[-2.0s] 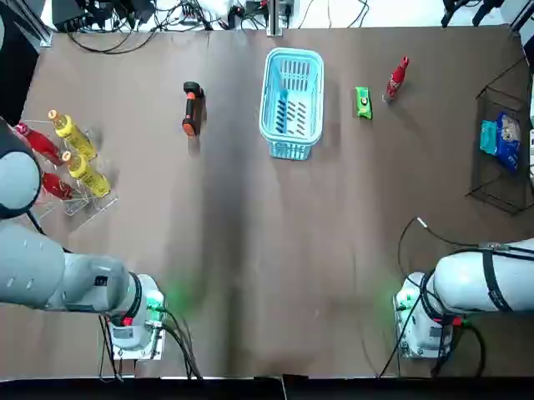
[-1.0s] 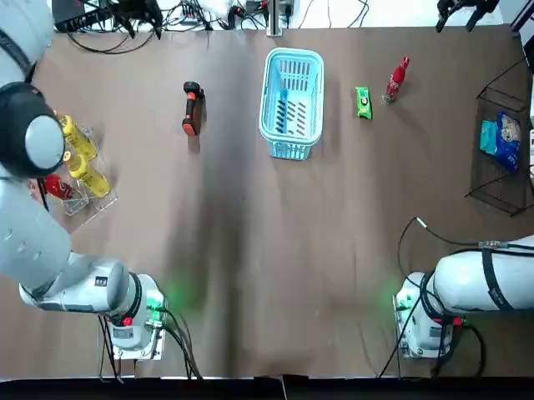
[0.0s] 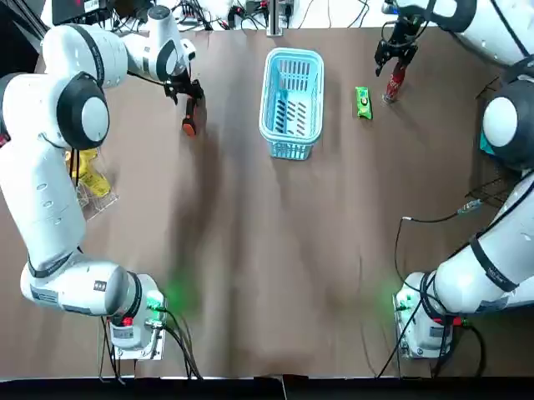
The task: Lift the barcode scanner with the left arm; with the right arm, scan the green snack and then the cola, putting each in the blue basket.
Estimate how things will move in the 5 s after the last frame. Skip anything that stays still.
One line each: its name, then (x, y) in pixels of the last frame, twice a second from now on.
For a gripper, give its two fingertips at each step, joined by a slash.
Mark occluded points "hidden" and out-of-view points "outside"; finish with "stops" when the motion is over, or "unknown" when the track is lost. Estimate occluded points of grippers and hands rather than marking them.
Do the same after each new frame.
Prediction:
black and orange barcode scanner: (193, 108) (190, 106) (188, 104) (184, 96) (173, 68) (177, 62) (192, 57) (207, 47) (221, 33) (233, 35) (245, 40)
green snack packet: (363, 102) (363, 102) (363, 102) (363, 102) (362, 101) (368, 82) (369, 57) (351, 45) (320, 44) (300, 47) (284, 55)
left gripper: (176, 104)/(199, 104) (178, 102)/(196, 103) (180, 101)/(193, 101) (179, 94)/(189, 95) (167, 67)/(178, 69) (171, 61)/(183, 62) (184, 56)/(197, 55) (199, 46)/(211, 41) (211, 33)/(224, 26) (221, 37)/(234, 28) (231, 45)/(245, 33)
right gripper: (377, 76)/(398, 77) (371, 84)/(388, 86) (365, 91)/(378, 95) (361, 97)/(369, 102) (363, 96)/(367, 99) (368, 78)/(373, 80) (370, 52)/(374, 55) (352, 41)/(356, 43) (322, 39)/(326, 41) (302, 43)/(307, 45) (286, 51)/(290, 53)

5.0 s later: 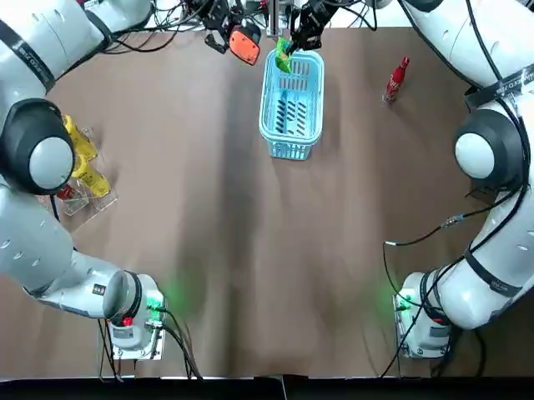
black and orange barcode scanner: (245, 40) (256, 47) (266, 54) (260, 54) (238, 57) (209, 63) (187, 68) (186, 69) stops
green snack packet: (284, 55) (283, 55) (283, 56) (283, 57) (285, 62) (285, 77) (287, 91) (291, 101) (296, 112) (299, 118) (299, 118)
left gripper: (231, 45)/(245, 33) (241, 51)/(255, 39) (250, 57)/(265, 44) (245, 57)/(259, 46) (225, 57)/(239, 49) (200, 63)/(213, 59) (182, 67)/(194, 67) (180, 68)/(193, 68) stops
right gripper: (286, 51)/(290, 53) (286, 51)/(290, 54) (285, 52)/(290, 55) (286, 53)/(290, 55) (287, 58)/(291, 60) (286, 74)/(291, 76) (292, 82)/(298, 84) (315, 67)/(325, 69) (339, 52)/(353, 54) (368, 41)/(384, 43) (394, 47)/(408, 46)

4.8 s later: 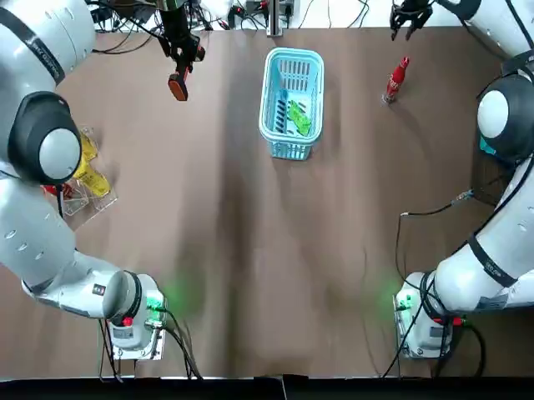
black and orange barcode scanner: (184, 71) (185, 73) (186, 74) (186, 74) (186, 74) (189, 73) (204, 65) (220, 58) (234, 56) (247, 54) (254, 58)
red cola bottle: (395, 81) (395, 81) (395, 81) (395, 81) (395, 81) (391, 80) (370, 73) (348, 66) (326, 59) (304, 51) (298, 50)
left gripper: (179, 69)/(191, 70) (180, 71)/(193, 73) (181, 72)/(194, 74) (181, 72)/(194, 74) (181, 72)/(194, 74) (184, 71)/(196, 73) (197, 65)/(210, 63) (211, 58)/(224, 54) (223, 57)/(236, 52) (235, 57)/(249, 50) (243, 60)/(257, 53)
right gripper: (393, 40)/(407, 40) (396, 57)/(410, 54) (400, 68)/(414, 63) (399, 70)/(408, 66) (399, 69)/(408, 66) (397, 64)/(406, 63) (376, 54)/(385, 53) (355, 44)/(363, 44) (335, 36)/(343, 37) (315, 29)/(323, 31) (310, 28)/(317, 31)

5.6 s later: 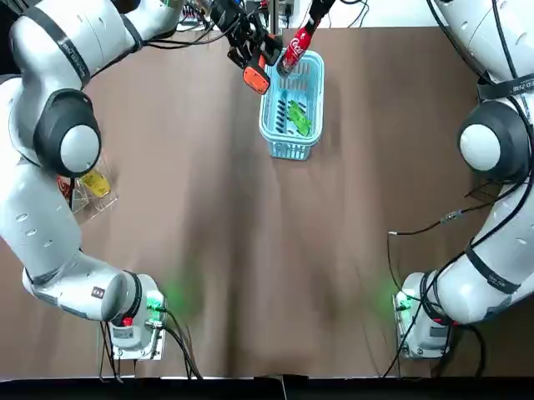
black and orange barcode scanner: (261, 63) (267, 61) (266, 62) (255, 66) (226, 79) (197, 93) (181, 104) (182, 112) (184, 118) stops
red cola bottle: (295, 51) (296, 51) (297, 53) (299, 59) (295, 81) (290, 102) (287, 116) (286, 119) stops
left gripper: (251, 65)/(264, 60) (258, 63)/(271, 58) (257, 64)/(270, 59) (246, 67)/(259, 63) (219, 80)/(231, 79) (192, 94)/(204, 94) (175, 102)/(188, 104) (172, 104)/(190, 106) (169, 102)/(192, 105) (148, 60)/(173, 62) (127, 31)/(153, 32)
right gripper: (307, 28)/(315, 32) (307, 29)/(315, 32) (308, 31)/(316, 34) (308, 38)/(315, 41) (299, 63)/(307, 65) (290, 88)/(299, 88) (284, 105)/(293, 104) (281, 110)/(292, 108) (279, 114)/(290, 112) (276, 112)/(296, 104) (290, 88)/(313, 78)

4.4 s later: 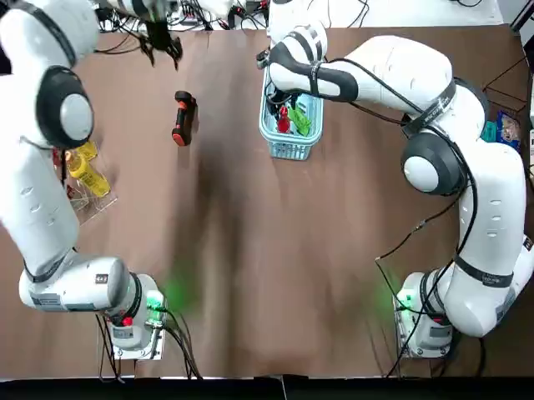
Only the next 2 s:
left gripper: (153, 67)/(177, 69) (129, 33)/(156, 34) (121, 30)/(148, 31) (115, 30)/(142, 30) (115, 30)/(142, 30)
right gripper: (275, 117)/(294, 109) (281, 96)/(304, 85) (341, 52)/(365, 44) (395, 18)/(422, 12) (413, 29)/(441, 23)

